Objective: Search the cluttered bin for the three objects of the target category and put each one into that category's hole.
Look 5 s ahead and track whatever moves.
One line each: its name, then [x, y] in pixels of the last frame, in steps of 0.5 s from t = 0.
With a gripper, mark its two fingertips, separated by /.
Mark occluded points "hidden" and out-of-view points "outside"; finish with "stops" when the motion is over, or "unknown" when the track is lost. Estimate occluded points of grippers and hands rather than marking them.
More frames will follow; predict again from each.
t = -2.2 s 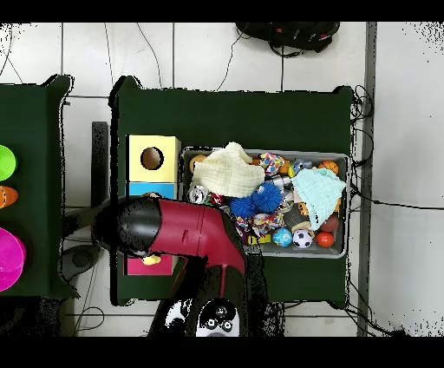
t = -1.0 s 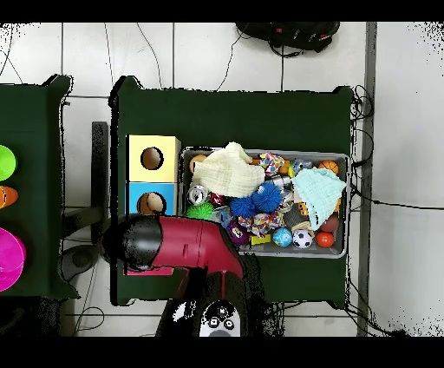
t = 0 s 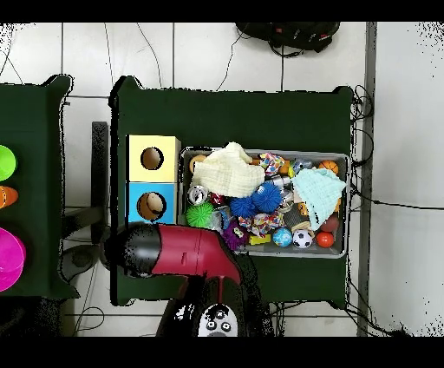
gripper: [167, 247]/[167, 247] [160, 243]/[160, 243] [161, 245]/[161, 245] [161, 245]/[161, 245] [161, 244]/[161, 244] [157, 246]/[157, 246] [156, 247]/[156, 247] [154, 250]/[154, 250] [144, 265]/[144, 265] [156, 266]/[156, 266] [159, 265]/[159, 265]

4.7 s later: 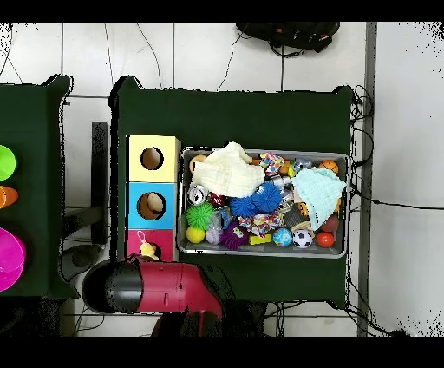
gripper: [159, 266]/[159, 266] [155, 268]/[155, 268] [150, 271]/[150, 271] [151, 272]/[151, 272] [150, 273]/[150, 273] [151, 271]/[151, 271] [152, 270]/[152, 270] [152, 270]/[152, 270] [157, 265]/[157, 265] [163, 260]/[163, 260] [157, 260]/[157, 260]

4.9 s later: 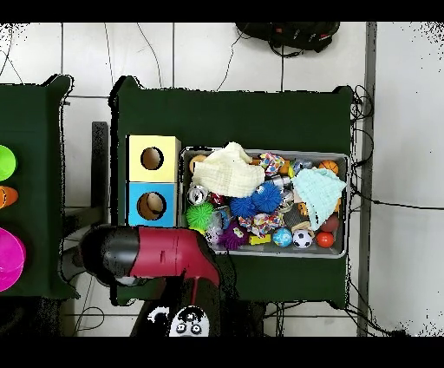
gripper: [158, 260]/[158, 260] [155, 258]/[155, 258] [154, 253]/[154, 253] [151, 242]/[151, 242] [152, 238]/[152, 238] [152, 238]/[152, 238] [151, 237]/[151, 237] [157, 245]/[157, 245] [157, 263]/[157, 263] [150, 275]/[150, 275] [149, 276]/[149, 276]

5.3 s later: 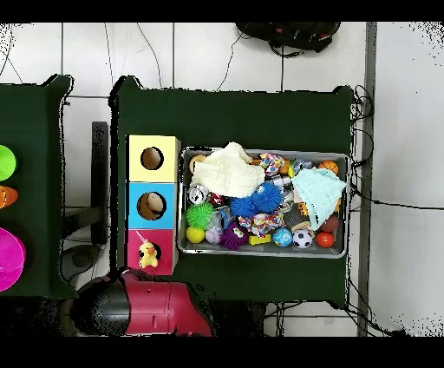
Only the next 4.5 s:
gripper: [152, 275]/[152, 275] [159, 268]/[159, 268] [159, 267]/[159, 267] [159, 267]/[159, 267] [160, 276]/[160, 276] [161, 277]/[161, 277] [155, 265]/[155, 265] [152, 265]/[152, 265] [151, 262]/[151, 262] [150, 260]/[150, 260]

